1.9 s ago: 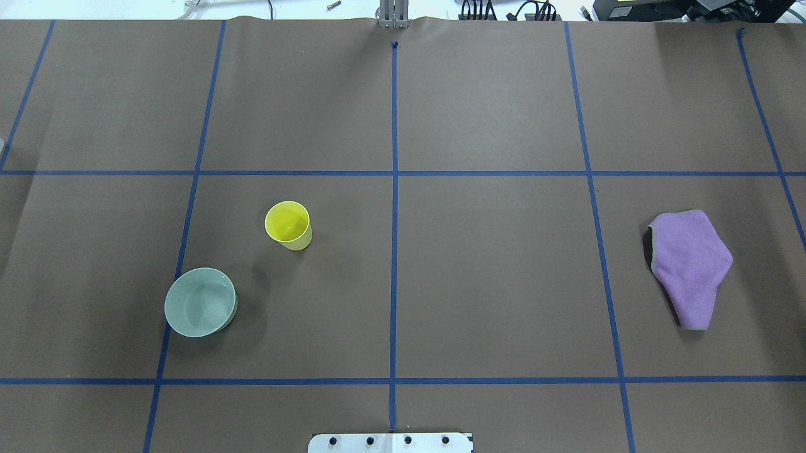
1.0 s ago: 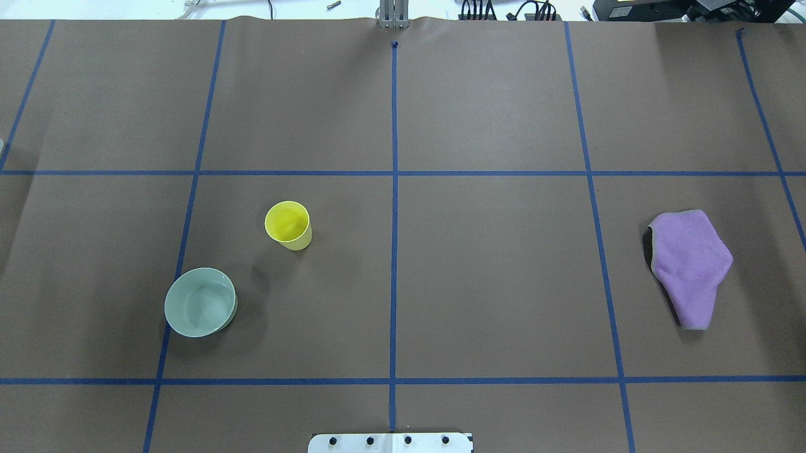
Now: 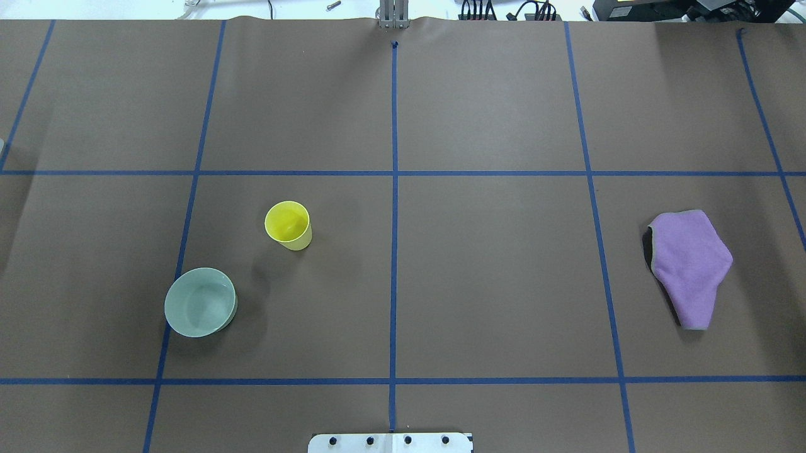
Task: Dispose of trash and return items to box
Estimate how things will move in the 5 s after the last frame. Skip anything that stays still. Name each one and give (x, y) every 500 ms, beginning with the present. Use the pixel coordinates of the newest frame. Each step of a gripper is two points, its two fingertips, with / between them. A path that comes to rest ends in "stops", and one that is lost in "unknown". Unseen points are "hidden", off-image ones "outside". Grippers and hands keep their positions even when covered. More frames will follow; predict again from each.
pale green bowl: (200, 302) (200, 302) (200, 302) (200, 302) (200, 302) (200, 302) (197, 306) (194, 309) (118, 235) hidden hidden
robot's left gripper: outside outside (1, 160)/(58, 140) (108, 244)/(158, 224) (141, 294)/(190, 277) (147, 314)/(196, 299) (164, 317)/(191, 309) (166, 317)/(168, 317) (109, 274)/(110, 273) outside outside

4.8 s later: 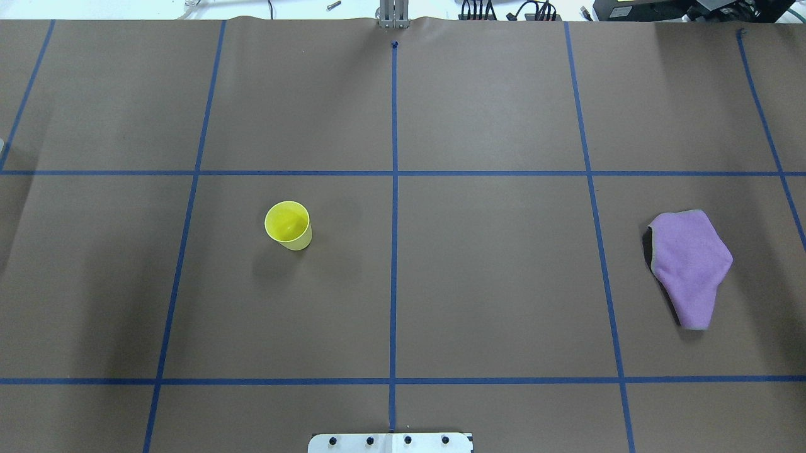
robot's left gripper: outside outside outside outside outside outside outside outside (6, 119)/(64, 104) (172, 177)/(223, 158) (200, 197)/(251, 179)
robot's right gripper: outside outside outside outside outside outside outside outside outside outside (747, 217)/(795, 221)

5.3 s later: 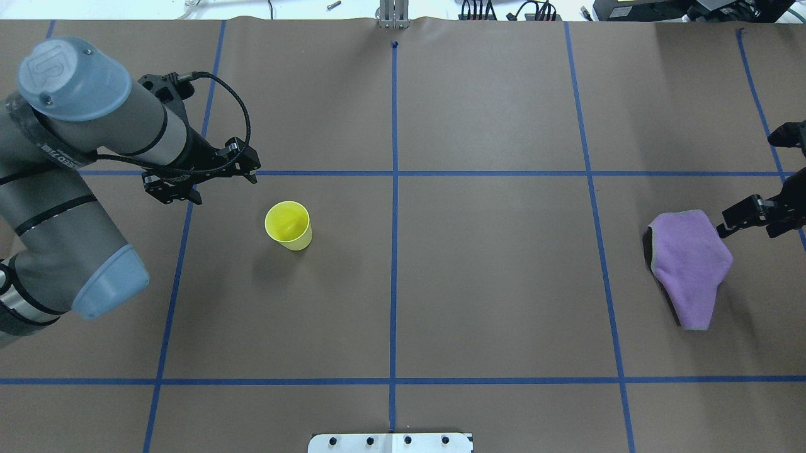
yellow cup: (288, 225) (288, 225) (288, 225) (288, 225) (288, 225) (288, 225) (288, 225) (288, 225) (294, 218) (280, 187) (202, 118)
purple cloth: (689, 264) (689, 264) (689, 264) (690, 256) (696, 244) (724, 213) (765, 186) (795, 193) hidden hidden hidden
robot's left gripper: (201, 198)/(251, 180) (199, 199)/(249, 180) (198, 199)/(248, 181) (198, 199)/(248, 181) (202, 204)/(251, 187) (224, 224)/(272, 206) (240, 236)/(284, 219) (257, 229)/(283, 218) (275, 225)/(277, 224) (259, 195)/(260, 194) (191, 127)/(192, 126)
robot's right gripper: (714, 235)/(759, 235) (697, 245)/(739, 241) (685, 254)/(720, 249) (691, 248)/(697, 247) (712, 225)/(713, 224) (742, 198)/(743, 198) (794, 167)/(795, 168) outside outside outside outside

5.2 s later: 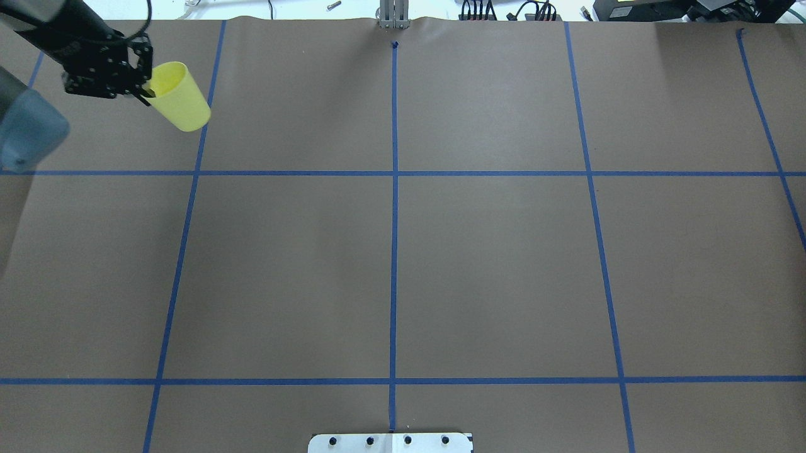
yellow cup: (176, 96) (66, 47) hidden hidden hidden hidden hidden hidden hidden hidden hidden
robot's left gripper: (149, 101)/(151, 100) (3, 35)/(5, 35) outside outside outside outside outside outside outside outside outside

